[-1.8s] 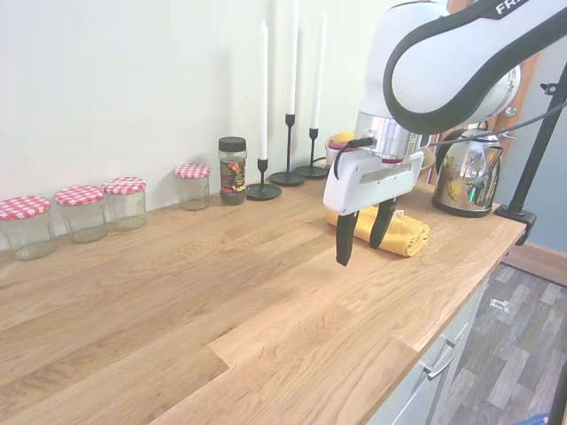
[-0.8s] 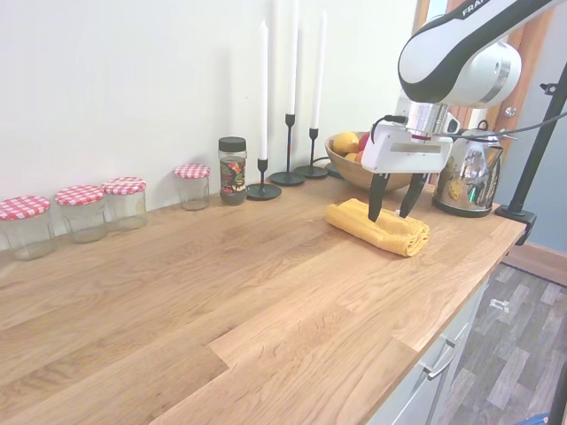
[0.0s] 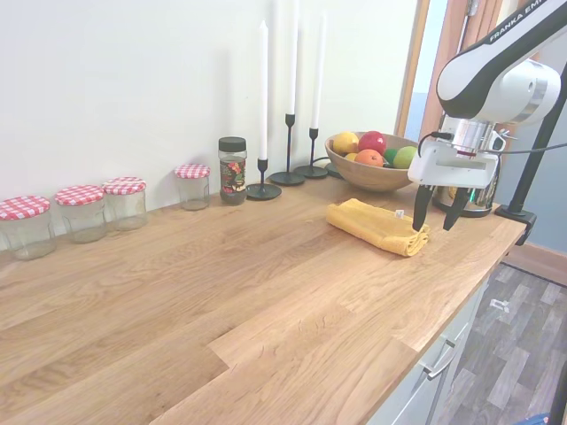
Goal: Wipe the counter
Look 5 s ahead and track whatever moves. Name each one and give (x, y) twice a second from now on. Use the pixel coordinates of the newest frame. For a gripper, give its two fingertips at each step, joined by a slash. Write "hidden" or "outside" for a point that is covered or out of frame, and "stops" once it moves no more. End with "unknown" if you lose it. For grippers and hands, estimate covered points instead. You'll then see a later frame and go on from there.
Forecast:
robot gripper: (416, 230)/(447, 229) (416, 231)/(446, 230) (419, 237)/(438, 237) (423, 238)/(430, 237) (424, 234)/(427, 234) (422, 229)/(425, 229) (420, 228)/(425, 228) (414, 228)/(428, 228) (402, 228)/(427, 228) (395, 222)/(424, 220) (379, 216)/(409, 213)

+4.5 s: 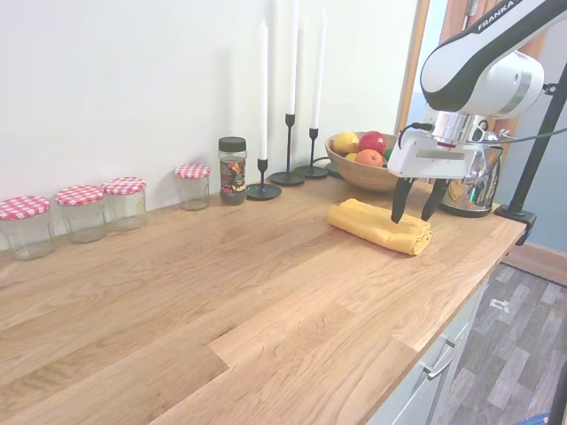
folded yellow towel: (380, 227) (380, 227) (380, 227) (380, 227) (380, 227) (380, 226) (379, 225) (378, 224) (350, 233) (300, 252) (253, 276)
robot gripper: (395, 222)/(424, 220) (379, 216)/(409, 213) (367, 213)/(396, 209) (366, 222)/(396, 216) (366, 223)/(395, 218) (367, 223)/(392, 218) (369, 223)/(387, 218) (370, 222)/(383, 219) (343, 231)/(353, 227) (293, 250)/(305, 244) (246, 274)/(258, 267)

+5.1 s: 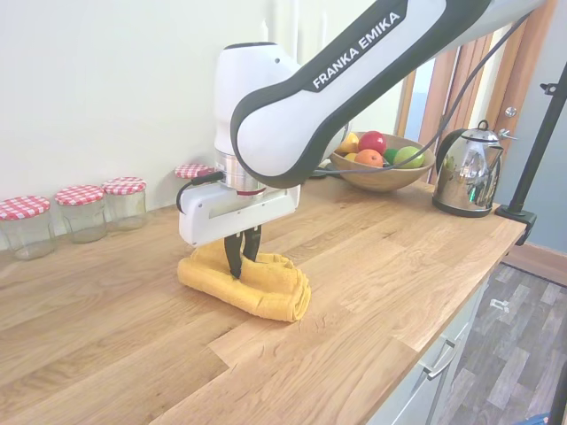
folded yellow towel: (245, 281) (215, 305) (217, 304) (236, 293) (282, 266) (327, 239) (359, 225) (373, 221) (378, 223) (385, 225) (386, 227)
robot gripper: (237, 279)/(249, 271) (208, 303)/(221, 293) (210, 302)/(222, 292) (229, 290)/(241, 282) (275, 264)/(286, 257) (320, 237)/(331, 233) (353, 223)/(363, 220) (367, 220)/(378, 217) (370, 221)/(384, 218) (376, 218)/(397, 215) (377, 211)/(407, 208)

